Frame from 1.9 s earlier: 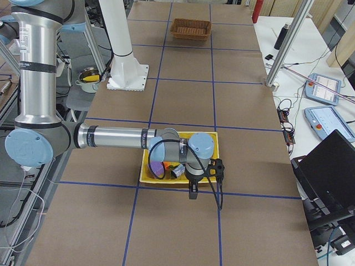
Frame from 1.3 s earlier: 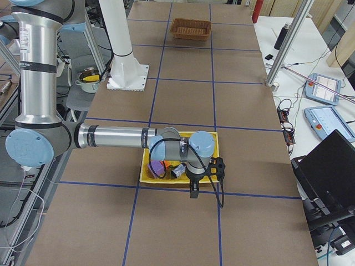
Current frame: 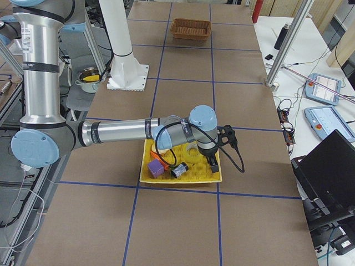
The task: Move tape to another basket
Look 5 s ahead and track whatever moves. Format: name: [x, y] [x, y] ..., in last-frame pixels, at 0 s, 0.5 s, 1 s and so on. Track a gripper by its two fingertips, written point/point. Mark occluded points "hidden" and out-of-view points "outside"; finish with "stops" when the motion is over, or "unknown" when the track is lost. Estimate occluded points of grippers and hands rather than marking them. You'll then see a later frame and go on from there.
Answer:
yellow tape roll: [193, 153] [193, 153] [193, 153] [193, 153] [195, 150] [197, 144] [200, 138] [211, 119] [221, 96] [217, 78] [213, 59]
robot's left gripper: outside outside outside outside outside outside outside outside outside outside [213, 5]/[208, 5]
robot's right gripper: [207, 143]/[215, 159] [205, 139]/[213, 153] [200, 143]/[208, 156] [197, 150]/[203, 161] [194, 154]/[200, 164] [195, 158]/[197, 161] [203, 145]/[205, 148] [218, 125]/[220, 128] [225, 97]/[226, 100] [221, 75]/[222, 78] [213, 60]/[214, 63]

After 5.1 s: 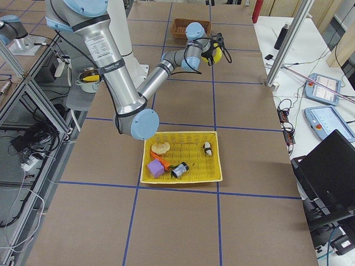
yellow tape roll: [212, 54] [216, 47] [215, 45] [213, 43] [211, 42] [211, 41] [210, 41] [210, 40] [210, 39] [209, 32] [207, 24]
robot's left gripper: [212, 9]/[207, 8] [213, 17]/[208, 15] [214, 22]/[211, 20] [213, 28]/[210, 25] [212, 30]/[208, 26] [210, 34]/[206, 30] [209, 35]/[207, 33] [209, 35]/[207, 33] [210, 34]/[208, 32] [209, 30]/[209, 27] [208, 21]/[209, 18]
robot's right gripper: [212, 57]/[212, 60] [215, 49]/[215, 52] [213, 47]/[213, 50] [211, 45]/[212, 48] [210, 45]/[211, 48] [209, 43]/[210, 46] [208, 41]/[209, 46] [205, 34]/[208, 47] [208, 36]/[212, 49] [222, 49]/[225, 63] [235, 69]/[239, 82]

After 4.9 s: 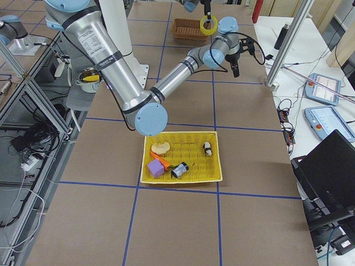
yellow tape roll: [209, 25] [204, 21] [199, 17] [195, 14] [194, 15] [195, 19] [197, 25] [197, 29] stops
robot's left gripper: [208, 24]/[209, 21] [207, 15]/[207, 11] [199, 10]/[200, 8] [192, 12]/[195, 10] [191, 15]/[193, 13] [194, 15]/[195, 13] [195, 15]/[196, 13] [194, 15]/[196, 11] [201, 8]/[200, 6] outside outside
robot's right gripper: [232, 62]/[236, 75] [240, 85]/[245, 99] [239, 112]/[246, 127] [223, 147]/[232, 163] [214, 159]/[222, 177] [213, 158]/[221, 177] [213, 158]/[221, 177] [213, 159]/[221, 177] [213, 158]/[220, 177] [212, 160]/[220, 178] [210, 163]/[218, 182]

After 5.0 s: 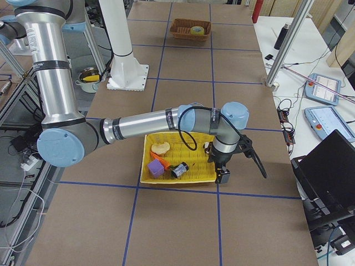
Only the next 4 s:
robot's left gripper: outside outside/[197, 2] stops
robot's right gripper: [210, 163]/[218, 182] [207, 166]/[214, 185] [204, 168]/[210, 188] [201, 171]/[206, 191] [200, 172]/[205, 192] [199, 173]/[204, 193] [198, 178]/[202, 199] [199, 185]/[204, 205] [199, 185]/[203, 206]

